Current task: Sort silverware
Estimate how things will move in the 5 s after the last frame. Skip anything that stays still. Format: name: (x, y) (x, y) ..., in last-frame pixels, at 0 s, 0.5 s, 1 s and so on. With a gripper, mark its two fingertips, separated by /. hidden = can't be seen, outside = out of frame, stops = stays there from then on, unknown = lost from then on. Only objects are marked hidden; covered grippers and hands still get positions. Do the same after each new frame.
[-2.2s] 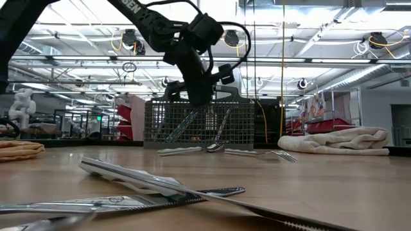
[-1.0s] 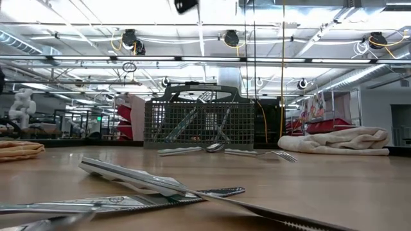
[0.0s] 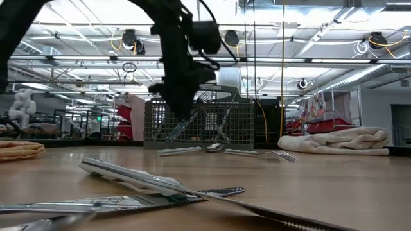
white-handled spoon: (191, 150) (191, 150) (191, 150) (194, 126) (190, 76) (177, 65) (171, 84) (165, 102) (162, 113) stops
robot's left gripper: (181, 121)/(187, 120) (195, 140)/(202, 139) (198, 157)/(205, 157) (204, 145)/(205, 145) (206, 51)/(207, 51) (182, 50)/(183, 50) (162, 75)/(163, 75) (158, 80)/(160, 80) (162, 66)/(169, 63) (183, 12)/(186, 4) outside

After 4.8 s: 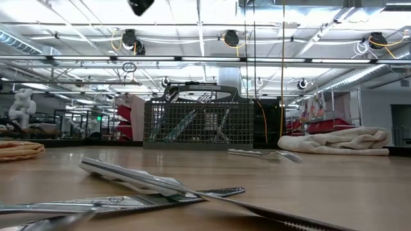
white-handled spoon: (29, 227) (29, 227) (29, 227) (29, 227) (29, 227) (33, 224) (63, 187) (137, 60) (154, 35) (156, 48) (160, 66)
knife with white and teal handle: (112, 203) (112, 203) (112, 203) (112, 203) (112, 203) (112, 203) (111, 201) (104, 193) stops
robot's left gripper: outside outside (26, 73)/outside (34, 87)/outside (15, 152)/outside outside outside (133, 50)/(130, 49) (163, 41)/(164, 41) (152, 48)/(154, 48) (162, 64)/(163, 63)

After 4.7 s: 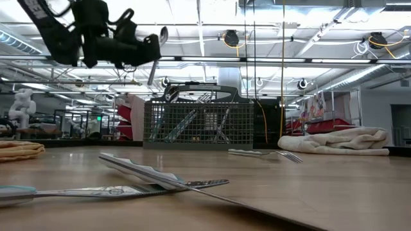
white-handled spoon: (157, 56) (162, 73) (162, 91) (162, 110) stops
robot's left gripper: (160, 56)/(161, 55) (165, 72)/(166, 71) (166, 82)/(167, 82) (163, 84)/(170, 83) (194, 36)/(197, 30) (205, 46)/(204, 41) (197, 46)/(197, 38) (196, 47)/(197, 39) (196, 48)/(197, 40) (190, 56)/(191, 49) (185, 28)/(187, 18)
robot's right gripper: outside outside outside outside outside outside/(369, 9) outside outside outside outside (351, 125)/(351, 125)

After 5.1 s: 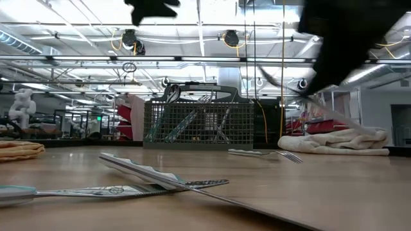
white-handled spoon: (315, 103) (217, 58) (189, 66) (162, 73) (159, 85) (161, 101) (162, 109) stops
robot's left gripper: (178, 15)/(180, 5) outside outside outside outside outside outside outside (119, 19)/outside (139, 72)/(110, 61) (159, 118)/(122, 113)
robot's right gripper: (303, 102)/(303, 102) (213, 55)/(213, 55) (159, 46)/(159, 46) (151, 69)/(151, 69) (159, 75)/(159, 75) (151, 72)/(156, 75) outside/(169, 7) outside outside outside outside

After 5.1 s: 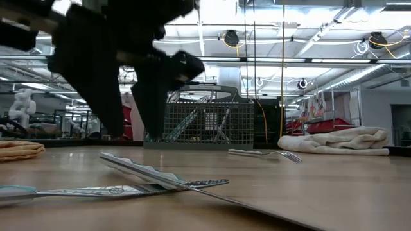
white-handled serrated knife: (200, 191) (200, 191) (209, 192) (212, 139) (223, 84) (233, 40) (217, 41) (208, 60) (214, 69) (217, 73) (214, 88)
robot's left gripper: (155, 136)/(118, 134) (160, 162)/(120, 166) (149, 206)/(122, 213) (155, 181)/(149, 182) (213, 79)/(213, 79) (233, 37)/(234, 36) (223, 57)/(225, 57) (215, 70)/(216, 69) (217, 77)/(218, 76) (219, 84)/(220, 83) (217, 88)/(222, 87)

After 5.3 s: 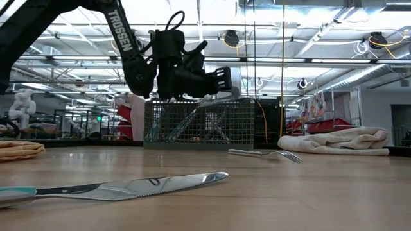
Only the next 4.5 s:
white-handled serrated knife: (211, 101) (164, 150) (158, 151) (163, 151) (167, 150) (167, 150) (168, 150) (171, 144) (185, 108) (220, 63)
robot's left gripper: (217, 87)/(221, 86) (228, 65)/(232, 64) (172, 113)/(175, 111) (159, 155)/(163, 156) (158, 156)/(159, 157) (167, 144)/(167, 145) (162, 167)/(161, 169) (164, 156)/(164, 156) (202, 107)/(202, 106) (222, 46)/(222, 46)

